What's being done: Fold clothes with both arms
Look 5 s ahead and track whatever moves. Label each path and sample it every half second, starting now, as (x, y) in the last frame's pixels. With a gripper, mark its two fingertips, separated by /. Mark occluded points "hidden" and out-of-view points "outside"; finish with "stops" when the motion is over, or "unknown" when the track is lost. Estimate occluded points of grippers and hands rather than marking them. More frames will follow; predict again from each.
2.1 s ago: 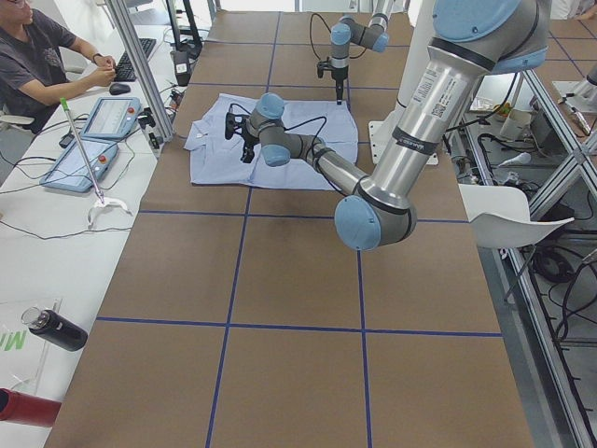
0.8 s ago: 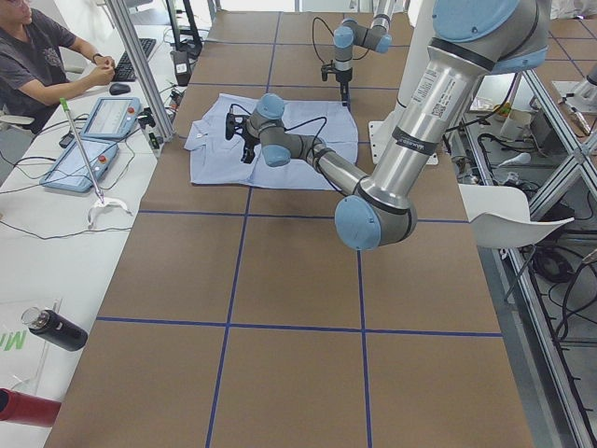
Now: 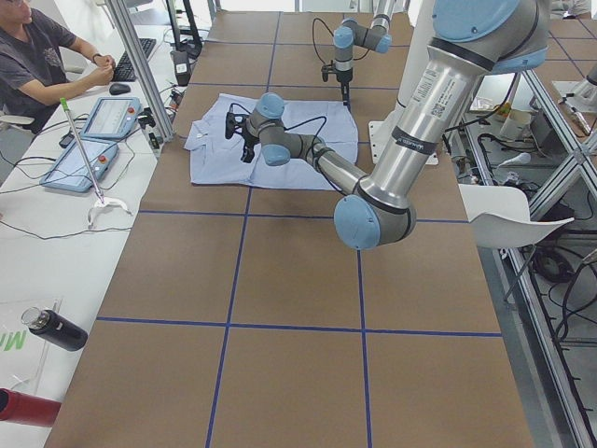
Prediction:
robot's left gripper: (243, 160)/(244, 138) (243, 159)/(244, 138) (243, 160)/(244, 139) (243, 161)/(244, 139) (245, 161)/(246, 139) (275, 171)/(276, 149) (319, 176)/(315, 155) (337, 180)/(331, 163) (340, 188)/(335, 173) (343, 190)/(339, 178) (346, 192)/(342, 181)

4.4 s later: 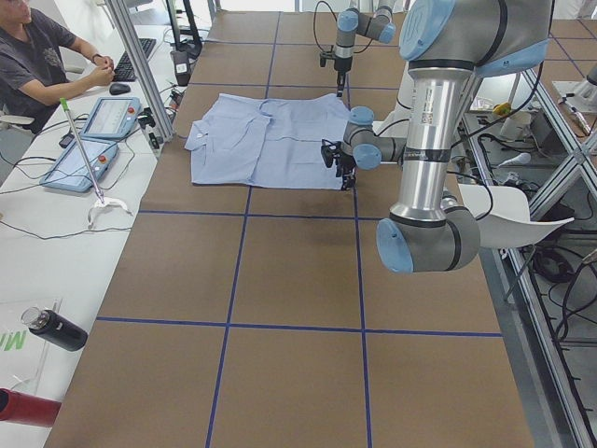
light blue shirt: (275, 143) (275, 143) (275, 143) (275, 141) (274, 139) (273, 138) (280, 135) (288, 135) (296, 136) (288, 142) (282, 144)
robot's left gripper: (342, 190)/(338, 177) (346, 191)/(342, 180) (346, 192)/(343, 183) (346, 190)/(344, 184) (344, 184)/(344, 184) (347, 169)/(347, 169) (357, 153)/(356, 153) (371, 150)/(371, 150) (381, 150)/(381, 149) (356, 152)/(356, 151) (327, 153)/(327, 152)
robot's right gripper: (340, 98)/(340, 98) (340, 98)/(340, 98) (340, 98)/(340, 98) (340, 98)/(340, 97) (339, 96)/(339, 96) (344, 90)/(344, 89) (349, 77)/(349, 77) (355, 70)/(355, 70) (360, 70)/(360, 69) (340, 70)/(340, 70) (320, 69)/(320, 69)

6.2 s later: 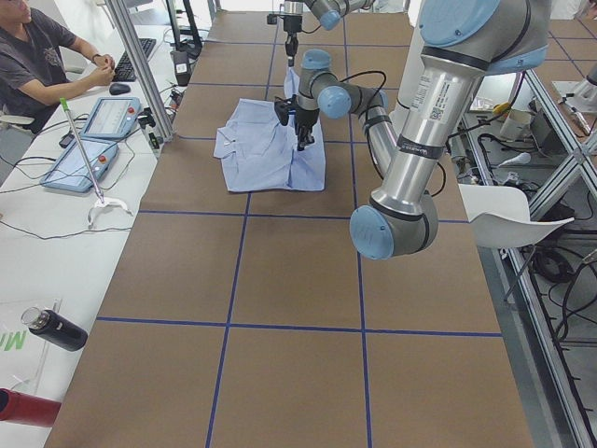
robot's left gripper: (302, 151)/(301, 150) (281, 156)/(280, 155) (261, 158)/(261, 157) (249, 165)/(249, 165) (242, 165)/(242, 165) (235, 170)/(235, 169) (230, 179)/(230, 179) (229, 180)/(229, 180) (230, 184)/(229, 175) (230, 184)/(227, 165) (231, 174)/(227, 155)
robot's right gripper: (293, 69)/(293, 69) (276, 69)/(276, 69) (263, 76)/(263, 76) (252, 81)/(253, 81) (246, 85)/(246, 84) (242, 87)/(243, 87) (243, 89)/(243, 88) (243, 89)/(243, 89) (241, 90)/(243, 88) (237, 89)/(243, 84) (253, 87)/(258, 81)

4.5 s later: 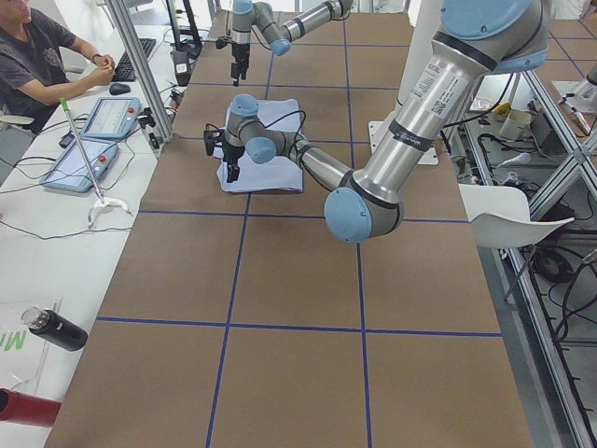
light blue shirt: (263, 147) (263, 147) (263, 147) (263, 147) (263, 147) (264, 145) (267, 141) (289, 128) (313, 115) (328, 108) (334, 108)
robot's left gripper: (230, 183)/(227, 165) (231, 174)/(228, 154) (235, 166)/(231, 146) (237, 162)/(233, 142) (237, 162)/(233, 142) (237, 161)/(233, 141) (239, 156)/(235, 137) (241, 153)/(236, 134) (243, 151)/(237, 132) (246, 149)/(241, 129) (250, 148)/(244, 128)
robot's right gripper: (237, 89)/(243, 83) (255, 87)/(260, 81) (277, 93)/(281, 86) (287, 101)/(289, 94) (290, 105)/(292, 98) (294, 107)/(295, 105) (293, 95)/(293, 95) (315, 75)/(315, 75) (350, 67)/(350, 67) (382, 69)/(382, 69) (398, 75)/(398, 75)

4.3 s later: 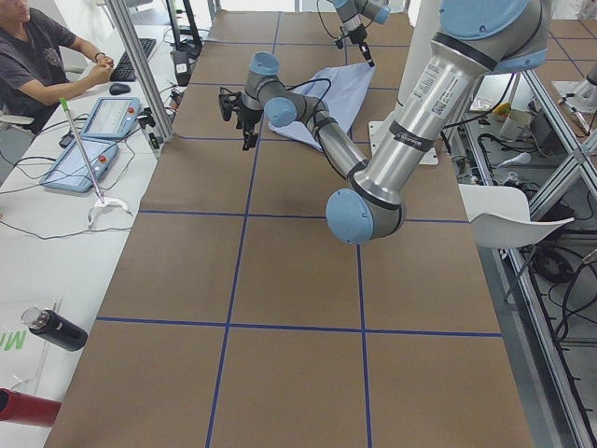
light blue shirt: (326, 107) (331, 108) (337, 108) stops
robot's left gripper: (244, 151)/(239, 131) (248, 148)/(242, 128) (256, 147)/(251, 127) (280, 141)/(277, 122) (310, 142)/(304, 125) (326, 153)/(319, 138) (327, 155)/(321, 142) stops
robot's right gripper: (369, 67)/(369, 67) (394, 73)/(394, 73) (390, 78)/(390, 76) (332, 78)/(336, 74) (295, 61)/(300, 60) (284, 55)/(283, 52) stops

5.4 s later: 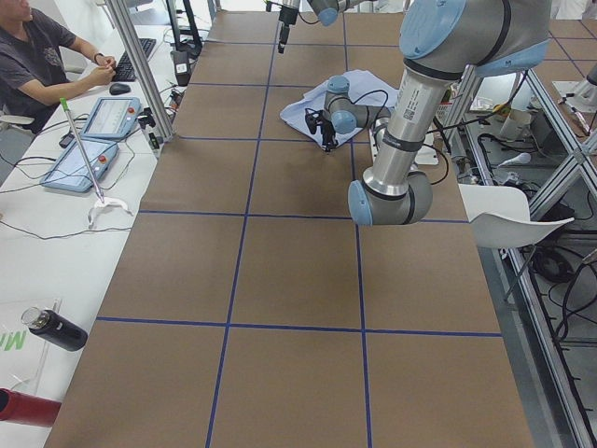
light blue shirt: (340, 108) (338, 108) (330, 113) (316, 121) (305, 125) (295, 128) (285, 131) stops
robot's left gripper: (327, 151)/(325, 146) (327, 147)/(327, 147) (310, 148)/(310, 148) (278, 154)/(278, 154) (247, 155)/(247, 155) (228, 146)/(227, 146) (216, 145)/(216, 145) (214, 149)/(213, 140) (224, 145)/(221, 124) (239, 119)/(237, 97) (252, 102)/(249, 79)
robot's right gripper: (281, 55)/(280, 52) (281, 55)/(280, 52) (281, 55)/(281, 52) (282, 55)/(281, 51) (281, 55)/(281, 51) (281, 54)/(281, 51) (281, 54)/(281, 51) (282, 57)/(281, 54) (282, 79)/(281, 72) (284, 102)/(282, 92) (286, 115)/(285, 104)

